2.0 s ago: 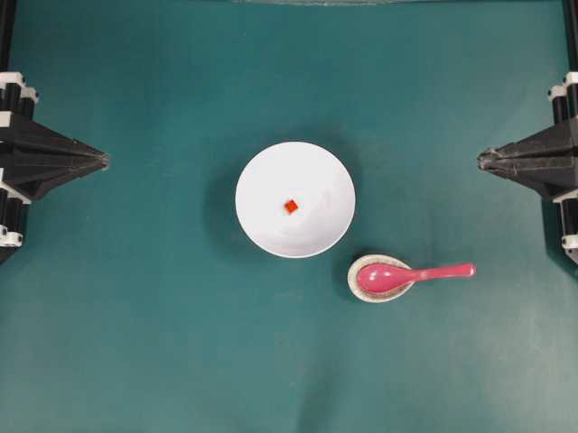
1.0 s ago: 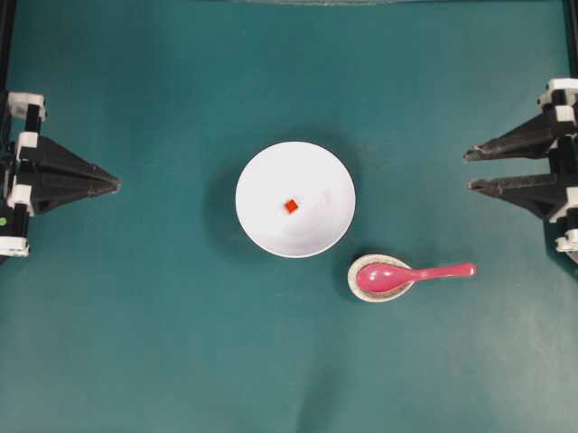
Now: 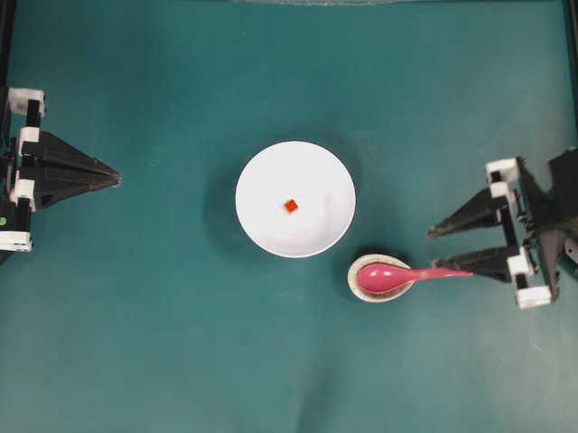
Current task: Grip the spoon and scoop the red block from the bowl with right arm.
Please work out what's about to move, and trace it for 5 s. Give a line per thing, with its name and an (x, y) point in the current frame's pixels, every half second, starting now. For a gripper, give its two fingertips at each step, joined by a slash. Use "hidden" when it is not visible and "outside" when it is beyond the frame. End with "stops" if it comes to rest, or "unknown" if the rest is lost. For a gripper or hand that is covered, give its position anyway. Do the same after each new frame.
pink spoon: (409, 275) (409, 275) (409, 275) (409, 275) (409, 275) (409, 276) (407, 273) (404, 253) (395, 231) (378, 206) (359, 196)
robot's left gripper: (126, 174)/(126, 182) (126, 175)/(125, 184) (125, 177)/(124, 185) (125, 177)/(124, 185) (124, 178)/(123, 187) (123, 178)/(123, 187) (123, 178)/(123, 187) (123, 178)/(123, 187) (124, 174)/(123, 182) (124, 169)/(124, 177) (123, 163)/(123, 171)
robot's right gripper: (447, 271)/(436, 217) (445, 281)/(438, 233) (454, 286)/(447, 239) (446, 292)/(439, 245) (446, 290)/(439, 247) (445, 286)/(440, 250) (444, 284)/(440, 253) (446, 278)/(440, 246) (434, 235)/(432, 201) (418, 210)/(417, 175) (388, 198)/(389, 164)

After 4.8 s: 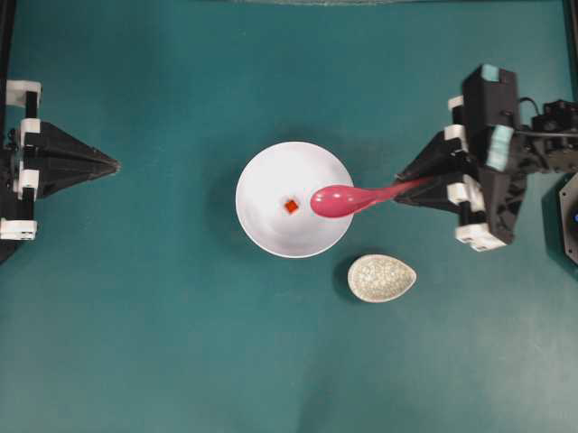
pink spoon: (365, 197) (351, 196) (340, 197) (330, 198) (312, 198) (297, 198) (302, 196) (312, 192) (325, 194) (336, 201) (310, 194)
small red block: (291, 207) (291, 207) (291, 207) (284, 207) (269, 206) (257, 203) (259, 202) (283, 204) (298, 206) (290, 204) (270, 197)
robot's right gripper: (405, 207)/(405, 171) (362, 195)/(367, 164) (360, 199)/(364, 168) (348, 199)/(353, 169) (328, 202)/(333, 172) (311, 202)/(316, 171) (317, 202)/(322, 170) (332, 197)/(337, 166) (348, 197)/(352, 165) (353, 204)/(359, 174) (332, 200)/(338, 170)

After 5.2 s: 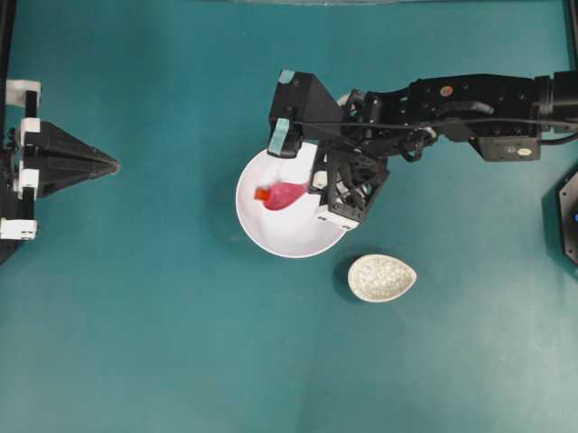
pink spoon: (300, 191) (298, 195) (296, 192) (290, 188) (285, 186) (288, 191) (326, 213) (365, 234) (390, 254) (404, 269) (407, 268)
small red block: (262, 194) (256, 201) (251, 198) (246, 196) (251, 200) (274, 219) (280, 213) (286, 208) stops
robot's right gripper: (317, 195)/(323, 165) (312, 199)/(318, 168) (313, 198)/(319, 167) (307, 194)/(313, 164) (303, 193)/(310, 164) (307, 196)/(313, 171) (339, 194)/(346, 170) (401, 226)/(406, 202) (430, 271)/(433, 247) (438, 273)/(442, 250) (441, 282)/(448, 241)

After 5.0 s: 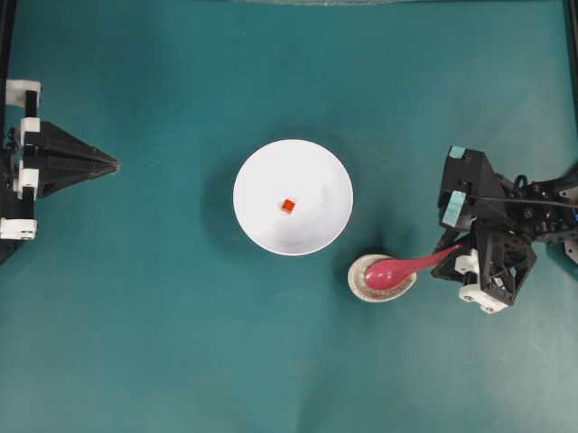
robot's right gripper: (441, 282)/(448, 241) (449, 279)/(455, 225) (442, 289)/(437, 234) (450, 293)/(441, 239) (448, 293)/(437, 240) (450, 293)/(438, 240) (446, 299)/(437, 248) (441, 294)/(434, 243) (440, 293)/(433, 244) (439, 289)/(434, 248) (440, 285)/(435, 254)

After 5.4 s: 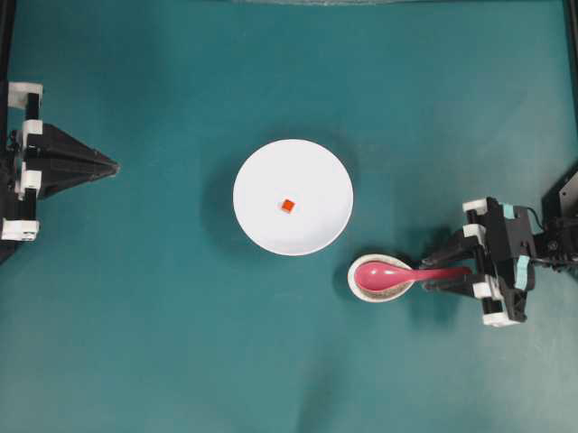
pink spoon: (406, 275) (406, 275) (406, 275) (406, 275) (406, 277) (403, 257) (393, 230) (349, 192) (336, 193) (330, 205) (321, 200)
robot's right gripper: (437, 292)/(431, 251) (439, 297)/(430, 247) (439, 294)/(431, 250) (438, 290)/(431, 250) (437, 286)/(431, 254) (442, 281)/(436, 248) (428, 241)/(427, 206) (383, 199)/(384, 163) (343, 211)/(345, 177) (352, 212)/(354, 179) (348, 210)/(350, 178)

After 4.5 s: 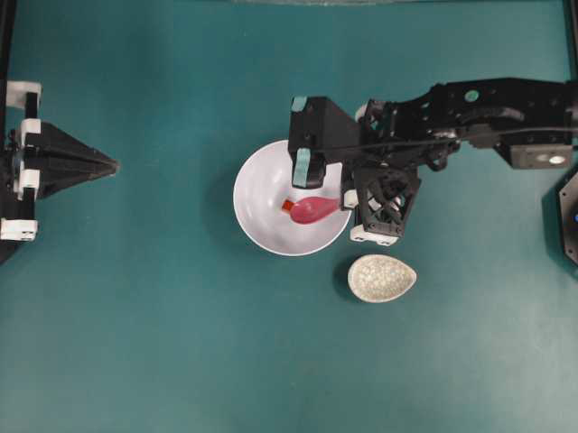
pink spoon: (330, 206) (320, 200) (304, 196) (290, 192) (285, 189) (284, 186) (284, 185) (287, 181) (292, 180) (291, 178) (295, 186)
small red block: (288, 206) (278, 200) (264, 194) (255, 190) (249, 186) (247, 184) (248, 184) (246, 180) (249, 179) (250, 177) (256, 185)
robot's right gripper: (352, 212)/(354, 179) (348, 209)/(349, 177) (326, 204)/(328, 172) (299, 197)/(302, 165) (297, 195)/(300, 162) (299, 192)/(301, 158) (298, 191)/(301, 158) (303, 188)/(306, 155) (308, 188)/(312, 155) (306, 186)/(311, 154) (307, 194)/(311, 161)

